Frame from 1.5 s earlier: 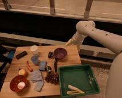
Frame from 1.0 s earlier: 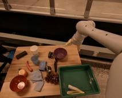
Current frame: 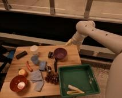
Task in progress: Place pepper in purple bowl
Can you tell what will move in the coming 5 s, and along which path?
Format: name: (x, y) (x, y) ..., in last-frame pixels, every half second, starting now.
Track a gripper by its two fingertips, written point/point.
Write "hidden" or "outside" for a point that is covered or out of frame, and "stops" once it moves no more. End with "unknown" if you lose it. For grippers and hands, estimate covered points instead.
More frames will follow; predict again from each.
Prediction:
robot's right gripper: (68, 46)/(80, 50) (68, 46)/(80, 50) (68, 46)/(80, 50) (63, 46)/(76, 49) (53, 46)/(65, 49) (46, 49)/(58, 51) (46, 49)/(58, 50) (36, 52)/(50, 50) (29, 54)/(42, 51) (26, 55)/(39, 51) (24, 57)/(38, 53)

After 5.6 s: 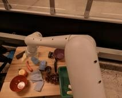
robot's right gripper: (25, 61)/(38, 57) (24, 64)/(37, 61) (23, 65)/(37, 62) (23, 66)/(36, 64) (23, 66)/(36, 64) (22, 66)/(35, 63) (21, 66)/(34, 63) (20, 66)/(33, 63) (22, 66)/(34, 62) (22, 66)/(35, 62) (24, 67)/(31, 64)

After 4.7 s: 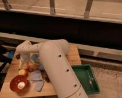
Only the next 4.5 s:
red chili pepper: (29, 67) (27, 67) (27, 67) (27, 67) (32, 59) (42, 54) (49, 52) (51, 52) (58, 49) (60, 52)
robot's right gripper: (23, 67)/(34, 63) (26, 66)/(30, 65) (27, 66)/(28, 65) (27, 65)/(28, 64) (31, 58)/(32, 58) (42, 50)/(43, 50) (52, 49)/(53, 49) (52, 49)/(53, 49) (60, 46)/(61, 46) (60, 48)/(64, 51)

